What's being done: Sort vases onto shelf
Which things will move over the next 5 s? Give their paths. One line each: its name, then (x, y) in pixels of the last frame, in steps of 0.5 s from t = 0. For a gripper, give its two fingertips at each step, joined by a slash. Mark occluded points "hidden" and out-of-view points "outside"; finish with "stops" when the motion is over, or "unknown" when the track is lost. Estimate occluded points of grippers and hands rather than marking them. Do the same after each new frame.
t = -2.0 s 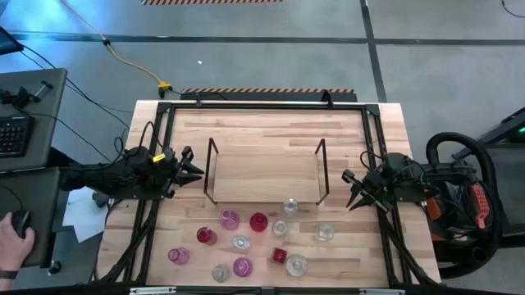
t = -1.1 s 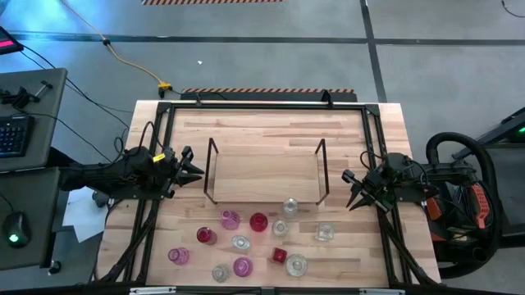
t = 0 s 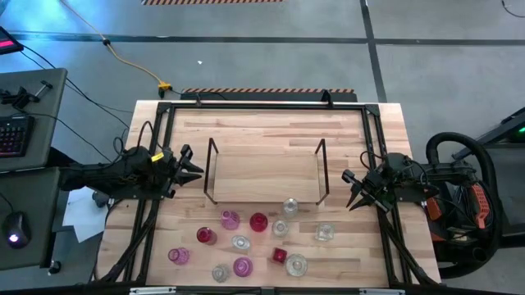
robot's left gripper: (203, 173)/(202, 177) (198, 149)/(197, 153) (224, 151)/(222, 156) (257, 158)/(256, 163) (244, 163)/(243, 170) (237, 142)/(237, 156) (223, 180)/(222, 191) (218, 189)/(214, 203) (227, 199)/(225, 212) stops

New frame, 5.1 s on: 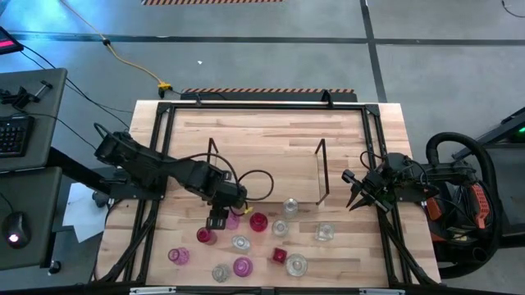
purple glass vase: (230, 220) (230, 220) (230, 220) (230, 220) (230, 220) (228, 220) (225, 220) (226, 211) (227, 200) (228, 180) (230, 160)
robot's left gripper: (228, 201)/(226, 214) (227, 202)/(226, 215) (227, 202)/(226, 215) (227, 205)/(226, 218) (226, 210)/(226, 214) (224, 215)/(224, 216) (220, 218)/(220, 219) (225, 215)/(225, 216) (224, 192)/(224, 193) (230, 164)/(230, 165) (227, 149)/(227, 150)

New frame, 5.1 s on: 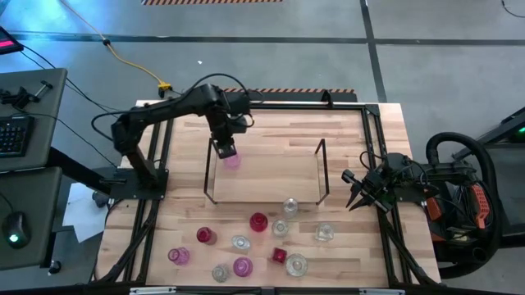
robot's left gripper: (228, 149)/(228, 150) (227, 149)/(227, 150) (225, 146)/(225, 149) (223, 144)/(224, 148) (224, 142)/(226, 147) (223, 185)/(224, 191) (206, 212)/(209, 220) (196, 226)/(201, 237) (190, 210)/(194, 220) (200, 215)/(203, 225) (202, 225)/(204, 236)

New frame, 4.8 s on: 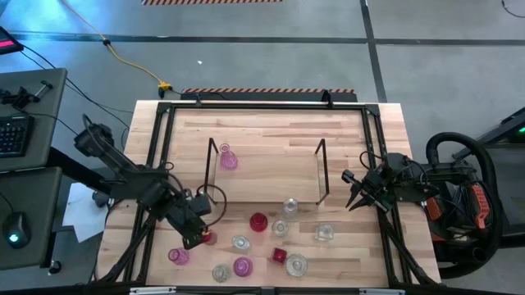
red glass bottle vase: (207, 236) (207, 236) (207, 236) (207, 236) (207, 236) (206, 237) (205, 238) (209, 233) (213, 227) (224, 212) (244, 186)
robot's left gripper: (199, 221)/(202, 231) (201, 226)/(204, 237) (200, 226)/(202, 237) (201, 226)/(203, 236) (201, 228)/(203, 235) (202, 230)/(203, 235) (201, 233)/(202, 234) (196, 230)/(196, 231) (201, 223)/(202, 225) (218, 204)/(218, 206) (236, 172)/(236, 173)

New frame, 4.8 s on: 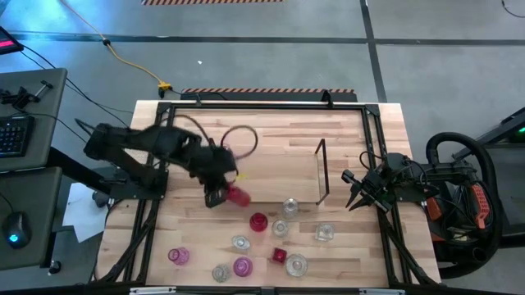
red glass bottle vase: (236, 196) (257, 170) (266, 160) (258, 157) (252, 156) (249, 157) stops
robot's left gripper: (228, 185)/(229, 187) (249, 161)/(249, 162) (259, 149)/(260, 150) (251, 143)/(252, 144) (249, 147)/(249, 149) (248, 149)/(248, 150) stops

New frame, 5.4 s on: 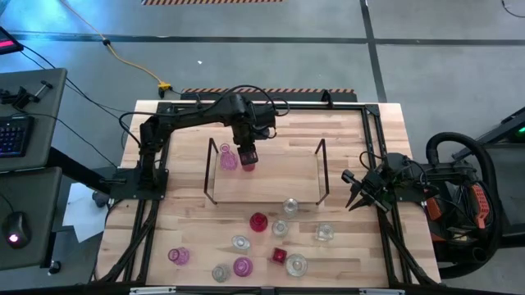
robot's left gripper: (246, 147)/(247, 152) (244, 145)/(246, 150) (245, 147)/(246, 152) (244, 144)/(246, 149) (250, 138)/(251, 143) (255, 163)/(256, 169) (239, 218)/(239, 225) (226, 240)/(226, 247) (247, 203)/(246, 209) (247, 200)/(247, 207) (227, 232)/(227, 239)

